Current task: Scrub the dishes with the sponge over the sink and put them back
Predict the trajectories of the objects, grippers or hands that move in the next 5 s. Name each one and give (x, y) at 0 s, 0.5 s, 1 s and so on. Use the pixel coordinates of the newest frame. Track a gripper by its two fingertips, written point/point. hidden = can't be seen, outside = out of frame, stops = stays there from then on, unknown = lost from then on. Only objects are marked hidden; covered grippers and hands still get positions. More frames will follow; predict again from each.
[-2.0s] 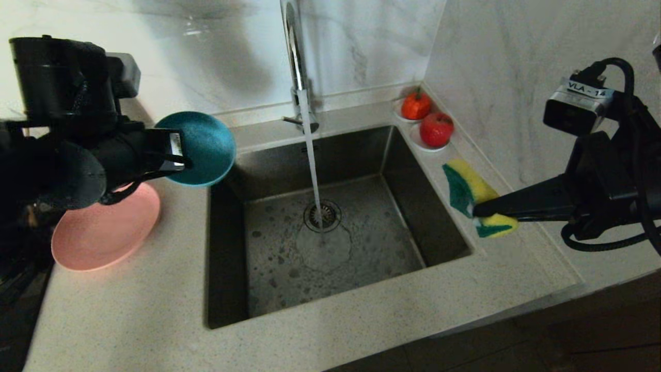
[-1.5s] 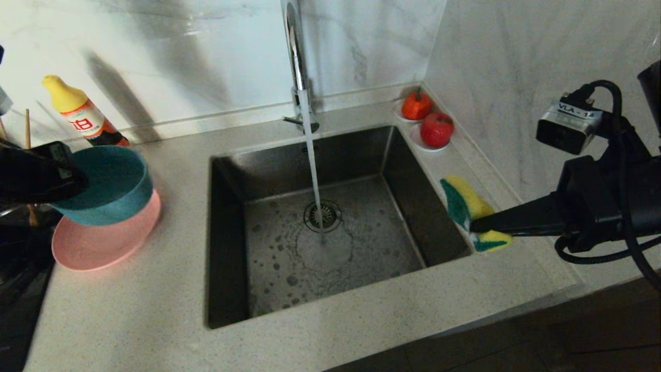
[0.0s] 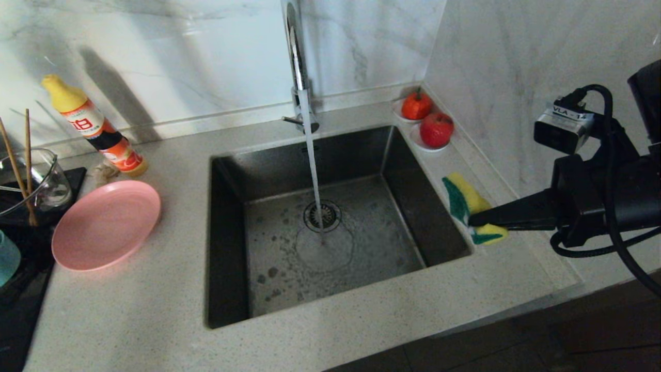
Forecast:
robot's left gripper: outside outside outside outside outside outside/(10, 199) (18, 276)/(63, 227) (37, 273)/(80, 227) (50, 263)/(87, 219) (59, 262)/(93, 218) (74, 252)/(102, 208)

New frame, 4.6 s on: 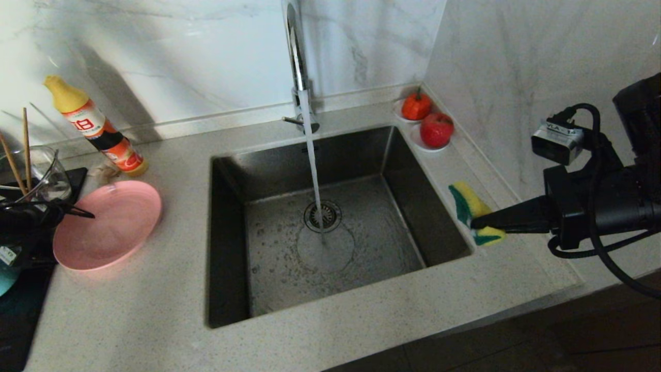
pink plate: (107, 225) (112, 222) (118, 219) (123, 210) (128, 198) (132, 197) (130, 199) (131, 189) (135, 167) (139, 146) (193, 146)
dish soap bottle: (98, 128) (98, 128) (98, 128) (96, 126) (102, 116) (130, 113) (162, 136) (179, 149) stops
robot's left gripper: (62, 260)/(94, 216) (78, 251)/(106, 207) (81, 248)/(109, 205) (85, 240)/(101, 218) (94, 230)/(94, 230) (97, 223)/(98, 222) (88, 225)/(88, 224) (87, 223)/(87, 222) (65, 210)/(66, 209) (53, 180)/(54, 180) (138, 160)/(139, 160)

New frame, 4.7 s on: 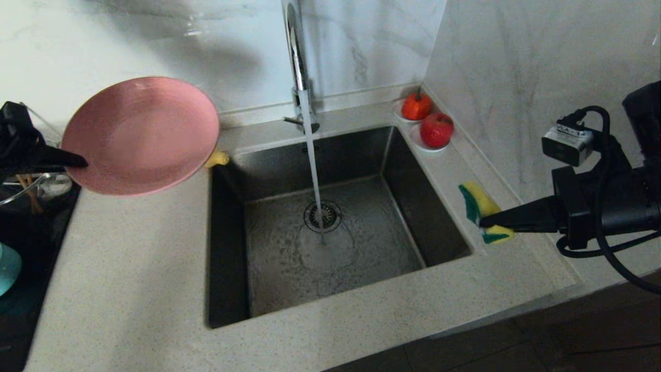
pink plate: (140, 135) (235, 155) (278, 170) (294, 191) (310, 212) (312, 217) (288, 189) (263, 161) (234, 124) (203, 82) (191, 77)
robot's left gripper: (86, 165)/(87, 164) (182, 167)/(182, 167) (230, 181)/(231, 180) (256, 191)/(256, 191) (273, 218)/(274, 217) (272, 229)/(273, 229) (257, 200)/(258, 200) (211, 158)/(212, 158) (181, 137)/(182, 137) (136, 95)/(137, 95) (124, 90)/(125, 91)

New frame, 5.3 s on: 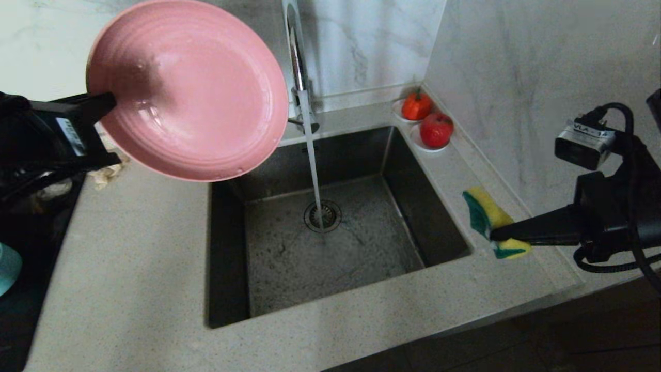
pink plate: (187, 90) (189, 86) (233, 98) (280, 111) (318, 121) (335, 125) (341, 138) (334, 142) (328, 135) (327, 150) (316, 225)
yellow and green sponge: (494, 223) (518, 201) (485, 171) (449, 140) (386, 142) (326, 184) (313, 197) (314, 192) (313, 186) (322, 178) (348, 156)
robot's left gripper: (113, 99)/(114, 100) (104, 102)/(105, 101) (133, 126)/(134, 126) (207, 121)/(208, 121) (238, 122)/(239, 122) (258, 129)/(259, 129) (264, 141)/(265, 141) (256, 144)/(257, 144) (249, 145)/(250, 145) (250, 168)/(251, 168) (247, 190)/(248, 191)
robot's right gripper: (499, 236)/(499, 236) (526, 218)/(526, 219) (574, 177)/(572, 178) (519, 119)/(517, 122) (383, 153)/(383, 154) (323, 200)/(324, 201) (306, 212)/(307, 213) (315, 203)/(316, 203) (329, 186)/(330, 187) (350, 161)/(351, 162) (364, 138)/(364, 139)

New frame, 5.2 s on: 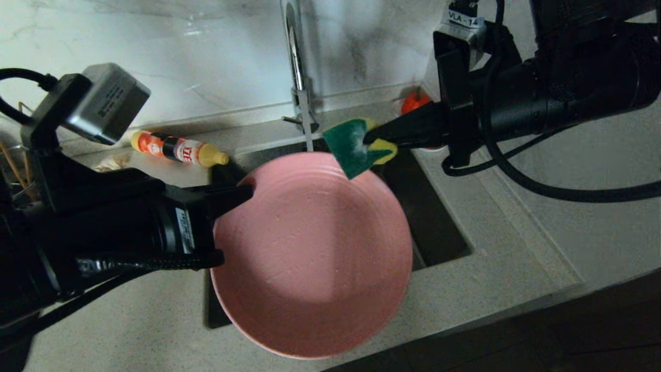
pink plate: (311, 255) (306, 192) (301, 187) (292, 165) (288, 157) (284, 152) (275, 148) (273, 150) (283, 165) (290, 175) (286, 166)
yellow and green sponge: (358, 148) (350, 134) (332, 142) (316, 159) (302, 178) (292, 193) (299, 187) (299, 184) (286, 185) (279, 189) (301, 198)
robot's left gripper: (247, 187)/(248, 187) (239, 141)/(241, 141) (235, 134)/(236, 134) (223, 114)/(224, 115) (216, 106)/(217, 106) (208, 95)/(210, 96) (194, 85)/(195, 85) (203, 97)/(205, 98) (219, 120)/(221, 121) (220, 111)/(221, 112) (214, 103)/(216, 104)
robot's right gripper: (366, 137)/(366, 138) (344, 142)/(345, 143) (322, 152)/(323, 153) (306, 169)/(308, 171) (281, 195)/(283, 196) (275, 214)/(277, 214) (294, 198)/(295, 199) (313, 168)/(314, 169) (308, 141)/(309, 142) (277, 196)/(278, 197) (306, 202)/(307, 203)

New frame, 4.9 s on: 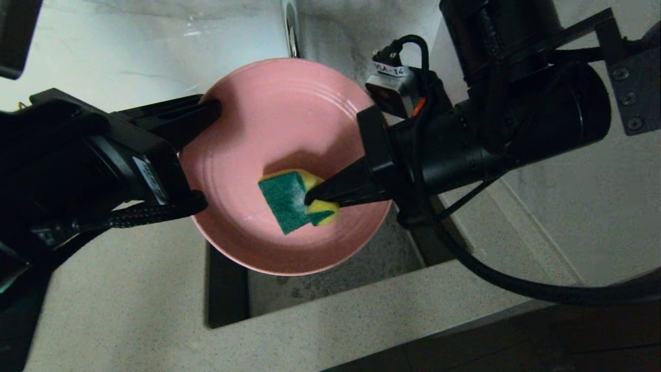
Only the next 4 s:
pink plate: (286, 166) (287, 164) (288, 175) (290, 174) (292, 170) (292, 174) (293, 196) (294, 234) (295, 268)
yellow and green sponge: (296, 199) (330, 187) (342, 148) (333, 174) (321, 210) (342, 182) (380, 140) (428, 94) (469, 54)
robot's left gripper: (214, 103)/(216, 104) (215, 102)/(216, 102) (216, 111)/(218, 112) (223, 123)/(224, 124) (221, 110)/(222, 110) (219, 109)/(220, 109) (224, 123)/(226, 124) (228, 138)/(229, 138) (231, 221)/(232, 221)
robot's right gripper: (301, 203)/(302, 204) (336, 188)/(337, 188) (351, 145)/(352, 146) (308, 161)/(309, 161) (319, 220)/(320, 221) (354, 182)/(355, 182) (365, 149)/(366, 149) (415, 82)/(416, 84) (471, 75)/(471, 77)

